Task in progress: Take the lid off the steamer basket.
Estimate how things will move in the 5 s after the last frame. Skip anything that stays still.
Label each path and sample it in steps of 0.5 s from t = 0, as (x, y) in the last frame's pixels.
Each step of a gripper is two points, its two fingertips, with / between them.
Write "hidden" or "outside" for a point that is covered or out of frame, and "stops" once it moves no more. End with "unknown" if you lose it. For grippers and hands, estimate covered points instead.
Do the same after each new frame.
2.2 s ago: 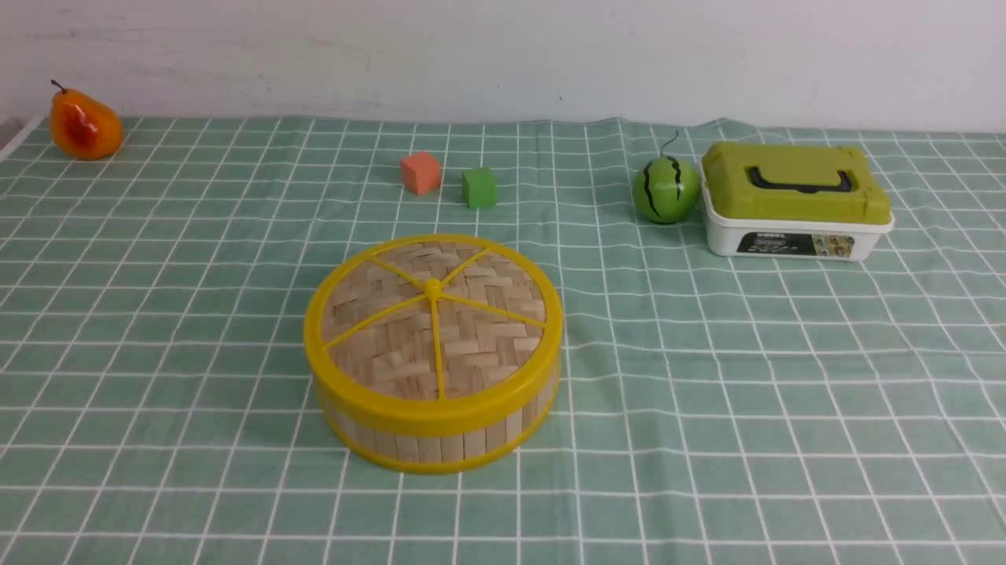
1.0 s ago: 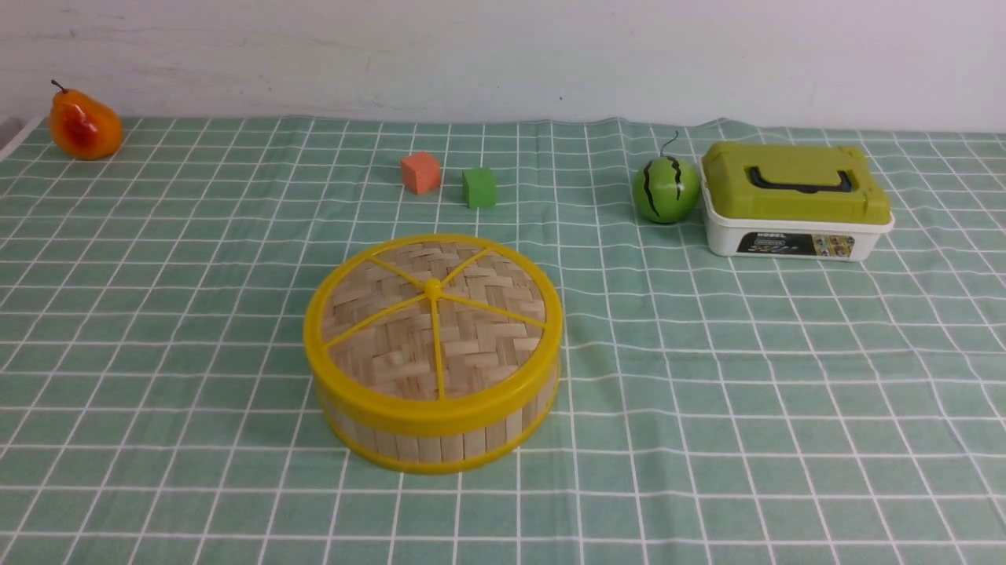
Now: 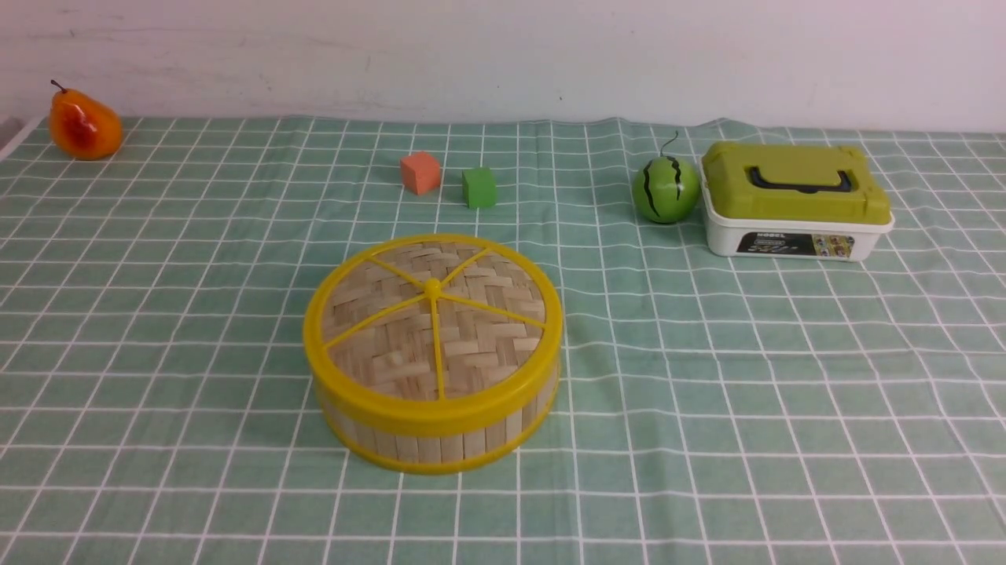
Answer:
robot's left gripper: outside outside outside (165, 483)/(165, 483) (347, 384)/(347, 384) (393, 290)/(393, 290) (410, 279)/(447, 287) (419, 280)/(448, 288) (416, 282)/(445, 290) (419, 289)/(447, 298) (420, 290)/(433, 294)

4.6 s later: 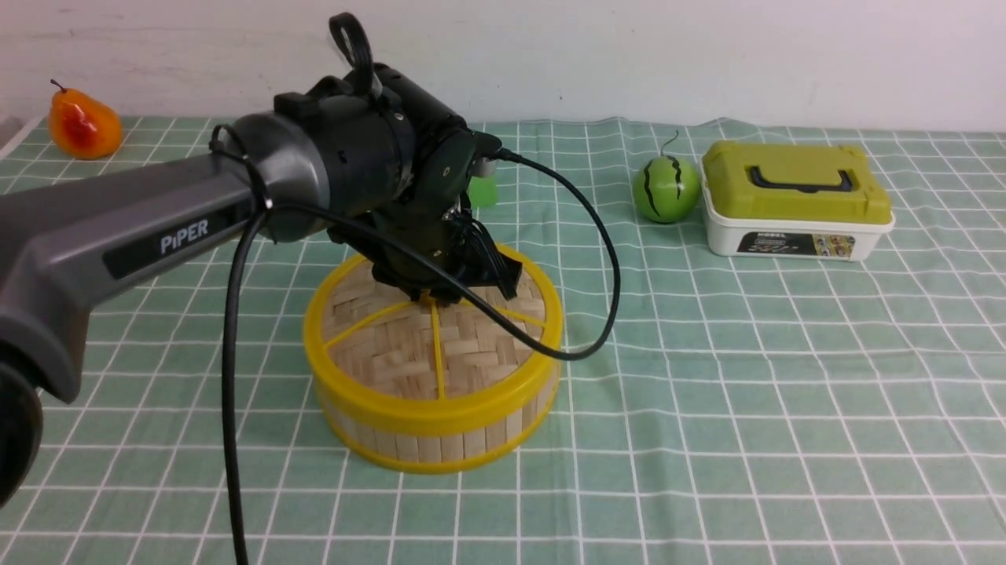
woven yellow-rimmed steamer lid: (434, 326) (411, 324) (281, 217) (171, 331) (143, 415) (169, 414) (196, 413) stops
bamboo steamer basket with buns: (435, 363) (418, 361) (412, 361) (412, 361) (420, 359) (437, 357) (453, 354) stops
robot's left gripper: (419, 290)/(446, 298) (418, 285)/(431, 290) (268, 138)/(286, 144) (17, 327)/(39, 325) (133, 395)/(150, 392) (148, 390)/(165, 386) (167, 387)/(216, 381) (167, 373)/(172, 373) (86, 235)/(86, 235) (128, 426)/(128, 426) (15, 410)/(15, 410)

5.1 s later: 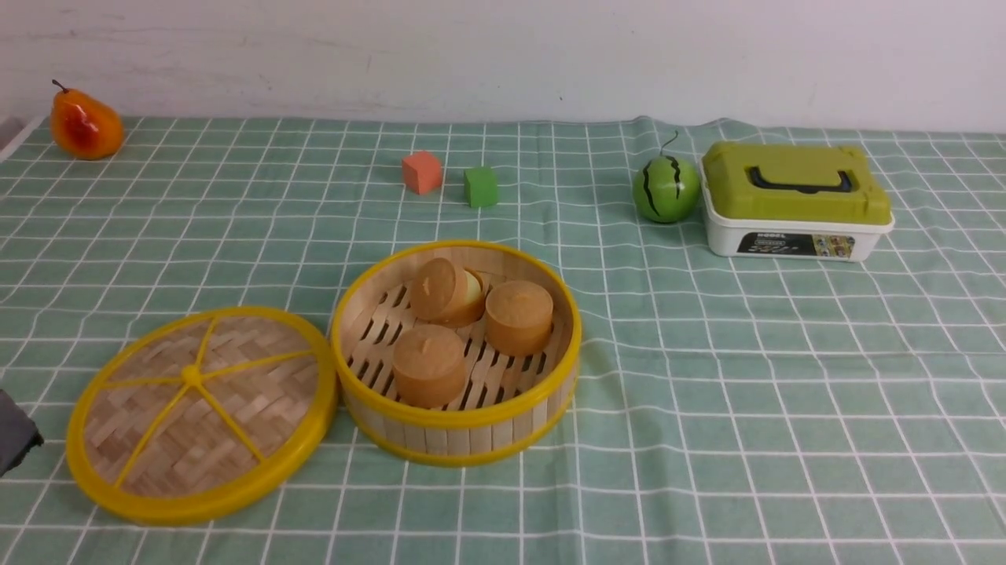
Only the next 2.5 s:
robot's left gripper: (15, 410)/(15, 410) (47, 492)/(47, 492) outside outside stops

